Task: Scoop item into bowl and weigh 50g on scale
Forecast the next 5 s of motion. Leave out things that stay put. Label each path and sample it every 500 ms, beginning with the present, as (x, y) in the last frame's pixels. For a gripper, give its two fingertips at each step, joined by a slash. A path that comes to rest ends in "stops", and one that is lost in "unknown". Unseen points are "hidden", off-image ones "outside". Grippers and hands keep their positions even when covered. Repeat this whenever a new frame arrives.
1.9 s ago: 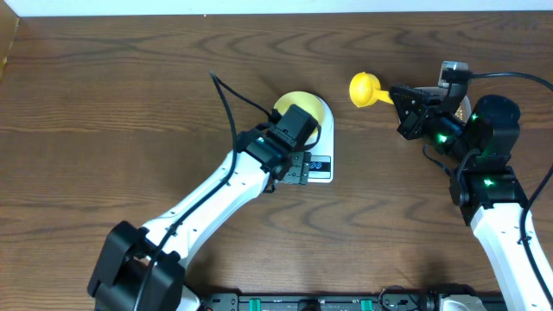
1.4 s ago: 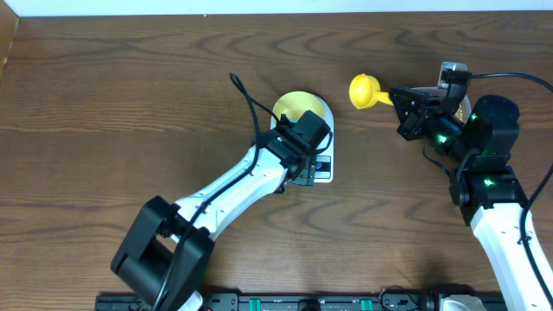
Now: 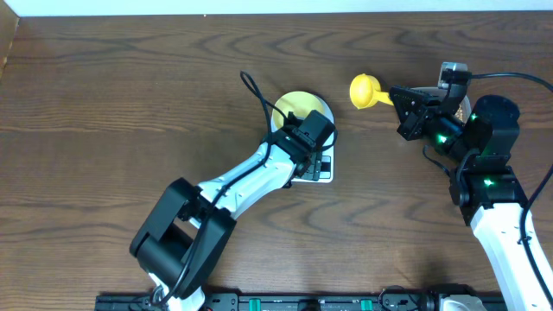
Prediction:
robot's left gripper: (273, 159)/(308, 165) (273, 158)/(307, 165) (272, 157)/(305, 163) (271, 156)/(305, 163) (272, 157)/(306, 164) (272, 158)/(306, 164) (272, 158)/(306, 164) (272, 158)/(306, 164) (270, 158)/(304, 165) (278, 155)/(314, 167) (278, 160)/(314, 175)

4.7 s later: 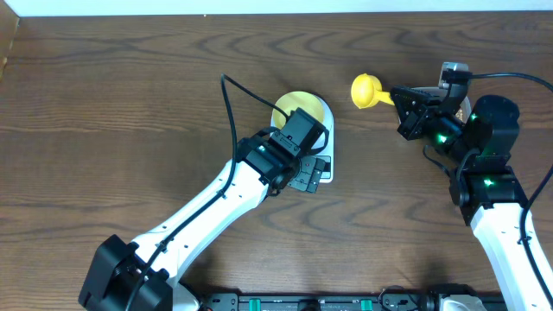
yellow measuring scoop: (371, 92) (371, 92) (371, 92) (371, 92) (371, 92) (371, 92) (371, 92) (378, 91) (425, 93) (448, 100) (449, 106)
robot's left gripper: (278, 159)/(313, 174) (279, 159)/(313, 177) (271, 153)/(305, 177) (244, 155)/(280, 176) (255, 158)/(287, 180) (246, 153)/(280, 172) stops
robot's right gripper: (394, 91)/(394, 91) (394, 91)/(394, 91) (394, 91)/(394, 91) (394, 91)/(394, 91) (394, 91)/(394, 91) (394, 91)/(394, 91) (394, 91)/(394, 91) (397, 89)/(397, 89) (441, 85)/(441, 85) (452, 101)/(452, 101) (452, 106)/(452, 106)

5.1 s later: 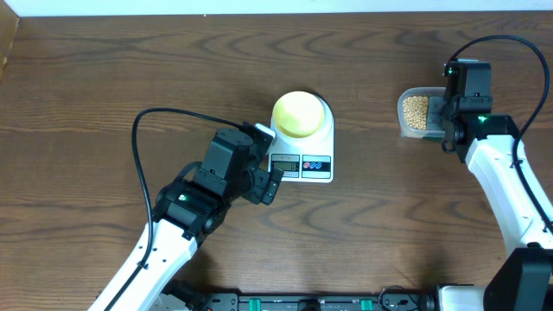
yellow measuring scoop: (448, 107) (453, 107) (450, 111) (445, 114) (445, 115) (443, 116) (441, 116) stops
robot's right gripper: (451, 107)/(451, 107) (458, 106)/(458, 106) (451, 109)/(451, 109) (442, 114)/(442, 114) (441, 114)/(441, 114) (446, 117)/(446, 117) (445, 118)/(445, 118) (445, 121)/(445, 121) (452, 124)/(452, 124) stops

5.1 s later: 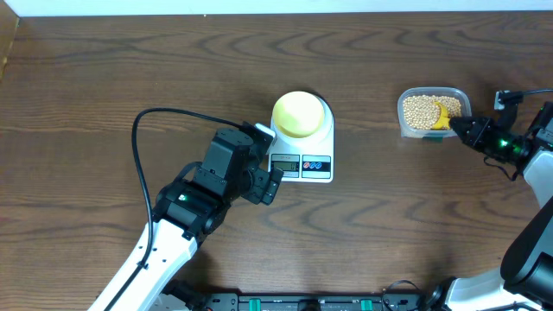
yellow measuring scoop: (439, 115) (443, 112) (443, 110) (441, 108) (435, 107) (406, 107) (369, 106) (332, 105) (320, 105) (316, 102) (322, 94)
robot's right gripper: (452, 121)/(452, 121) (465, 120)/(465, 120) (468, 119)/(468, 119) (466, 117)/(466, 117) (464, 117)/(464, 117) (427, 113)/(427, 113) (393, 104)/(393, 104) (356, 104)/(356, 104) (339, 103)/(339, 103) (338, 103)/(338, 103) (346, 92)/(346, 92)

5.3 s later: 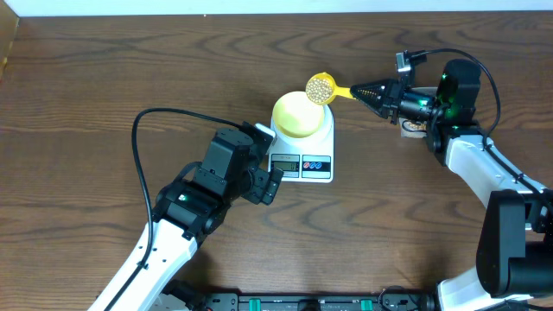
yellow measuring scoop: (326, 89) (324, 91) (322, 93) (316, 93) (315, 90) (314, 89) (310, 91) stops
robot's right gripper: (352, 90)/(352, 90) (352, 91)/(352, 91) (351, 92)/(351, 92) (339, 94)/(339, 94) (340, 91)/(340, 91) (339, 91)/(339, 91) (333, 93)/(333, 93) stops

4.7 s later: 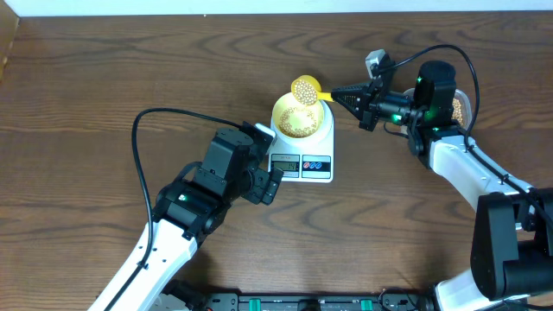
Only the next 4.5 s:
yellow measuring scoop: (309, 92) (310, 93) (311, 91) (311, 88) (311, 81) (339, 79) (387, 82) (435, 86) (442, 100) (449, 114)
robot's right gripper: (333, 93)/(333, 93) (333, 96)/(333, 96) (333, 96)/(333, 96) (333, 96)/(333, 96) (334, 89)/(334, 89) (339, 75)/(339, 75) (378, 75)/(378, 75) (447, 93)/(447, 93) (469, 112)/(469, 112) (462, 119)/(462, 119)

